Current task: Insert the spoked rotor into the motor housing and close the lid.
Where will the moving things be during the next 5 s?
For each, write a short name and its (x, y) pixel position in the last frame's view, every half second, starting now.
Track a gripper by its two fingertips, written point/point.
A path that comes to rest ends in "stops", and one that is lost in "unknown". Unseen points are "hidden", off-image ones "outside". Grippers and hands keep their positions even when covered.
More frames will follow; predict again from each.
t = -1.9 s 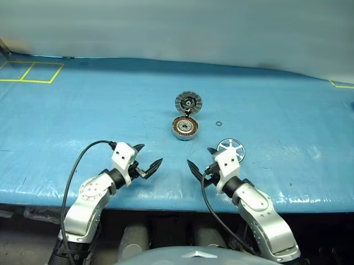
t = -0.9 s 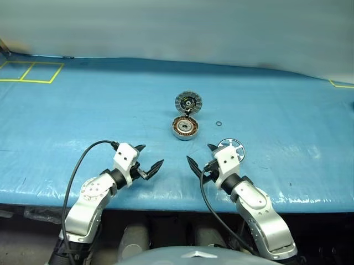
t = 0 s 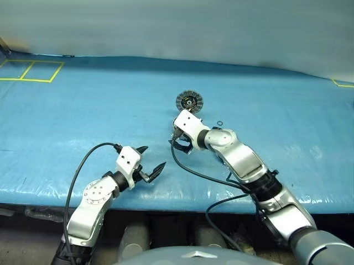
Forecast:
round motor housing: (185, 128) (185, 128) (184, 130) (180, 142) (169, 150) (166, 154) stops
round motor lid: (189, 103) (188, 103) (187, 107) (186, 119) (176, 126) (171, 126) stops
small black ring washer: (219, 123) (219, 123) (219, 123) (216, 124) (211, 123) (213, 123) (215, 124) hidden hidden hidden hidden
spoked rotor: (231, 151) (231, 151) (230, 151) (228, 151) (223, 151) (225, 151) stops
left gripper: (148, 146)/(166, 162) (147, 148)/(164, 162) (144, 148)/(162, 163) (139, 149)/(158, 163) (133, 150)/(153, 164) (133, 151)/(152, 164) (136, 149)/(155, 164) (145, 147)/(163, 166) (154, 153)/(172, 172) stops
right gripper: (168, 140)/(188, 122) (173, 141)/(184, 129) (176, 140)/(182, 133) (171, 151)/(176, 145) (159, 159)/(165, 153) (154, 164)/(164, 154) (165, 161)/(178, 148) (199, 119)/(216, 113) (204, 116)/(227, 115) (204, 121)/(224, 120) (207, 124)/(221, 123)

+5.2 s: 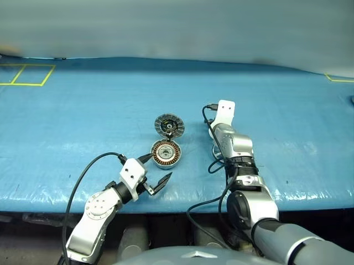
small black ring washer: hidden hidden hidden hidden hidden hidden (180, 148) (166, 152) (166, 152) (167, 151) hidden
right gripper: (210, 124)/(220, 123) (212, 124)/(218, 123) (213, 124)/(216, 123) (213, 123)/(216, 123) (210, 123)/(212, 122) (202, 127)/(205, 126) (180, 148)/(182, 147) (165, 153)/(167, 151) stops

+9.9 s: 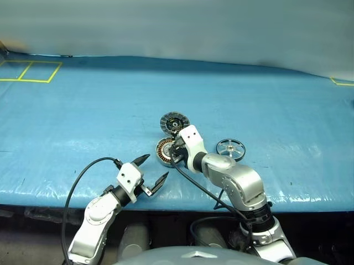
spoked rotor: (231, 150) (231, 150) (231, 150) (231, 150) (231, 150) (232, 152) (231, 151) (212, 145) (174, 149) stops
right gripper: (171, 151)/(174, 149) (185, 146)/(192, 141) (210, 140)/(221, 134) (219, 145)/(232, 140) (228, 151)/(243, 146) (227, 153)/(238, 149) (229, 152)/(235, 150) (210, 148)/(215, 146) (172, 153)/(177, 149) (174, 151)/(179, 147) (174, 150)/(180, 145)

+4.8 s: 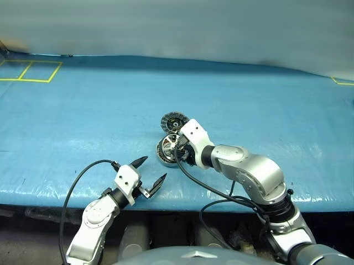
round motor lid: (175, 124) (175, 124) (175, 124) (175, 124) (175, 124) (174, 125) (171, 145) (171, 149) stops
right gripper: (175, 151)/(179, 147) (174, 149)/(182, 141) (174, 149)/(178, 145) (176, 136)/(180, 133) (178, 123)/(181, 120) (176, 116)/(178, 115) (166, 144)/(167, 142) (166, 149)/(173, 138) (163, 153)/(174, 135) (161, 153)/(173, 136) (161, 152)/(173, 137)

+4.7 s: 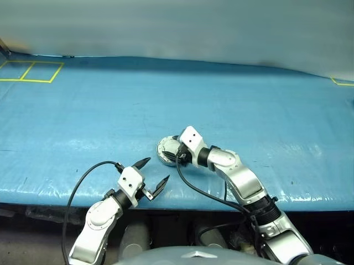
left gripper: (150, 157)/(170, 175) (151, 157)/(170, 175) (151, 157)/(170, 175) (151, 157)/(170, 174) (145, 152)/(164, 167) (131, 141)/(150, 147) (137, 135)/(142, 135) (152, 134)/(154, 134) (160, 138)/(162, 139) (162, 139)/(164, 140) (163, 138)/(165, 139)
right gripper: (161, 152)/(173, 137) (161, 151)/(173, 137) (160, 151)/(173, 137) (159, 151)/(172, 137) (158, 152)/(172, 137) (159, 150)/(172, 135) (159, 150)/(173, 135) (159, 150)/(173, 135) (160, 150)/(174, 135) (177, 151)/(194, 137) (181, 150)/(187, 146)

